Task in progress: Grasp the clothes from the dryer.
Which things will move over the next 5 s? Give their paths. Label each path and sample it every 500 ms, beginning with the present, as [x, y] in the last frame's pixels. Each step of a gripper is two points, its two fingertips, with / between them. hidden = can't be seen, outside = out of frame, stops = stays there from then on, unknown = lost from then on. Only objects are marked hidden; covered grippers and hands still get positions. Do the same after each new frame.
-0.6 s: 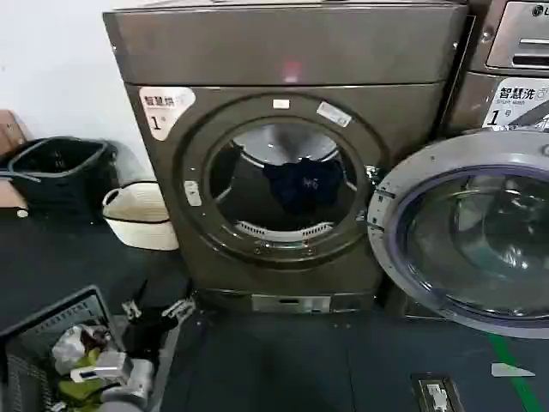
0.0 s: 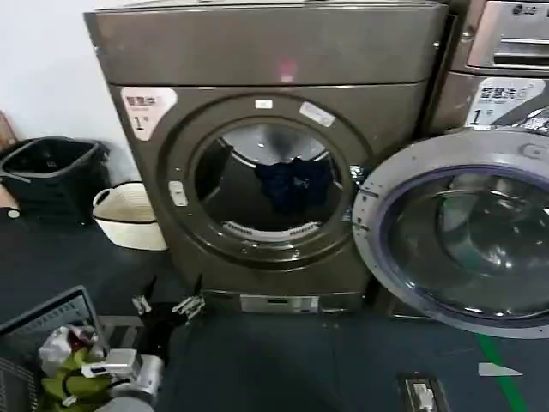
dark blue clothes: [293, 184] [281, 184] [269, 185] [263, 190] [262, 198] [260, 205] [260, 217] [260, 226] hidden hidden hidden

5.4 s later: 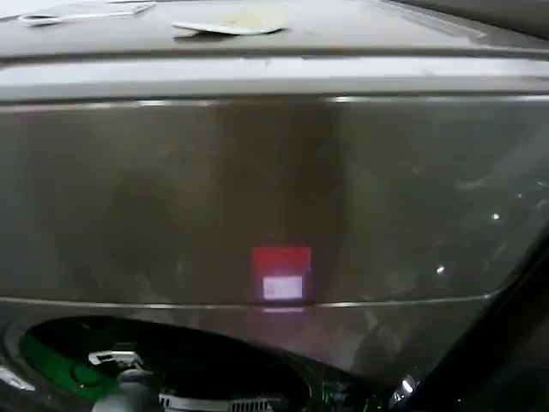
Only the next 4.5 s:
robot's left gripper: [162, 261]/[197, 262] [171, 242]/[204, 242] [194, 205]/[222, 205] [221, 189]/[247, 192] [266, 205]/[283, 220] [262, 239]/[266, 261] [248, 249]/[246, 271] [244, 265]/[244, 265] [259, 256]/[259, 256] [274, 208]/[274, 208]

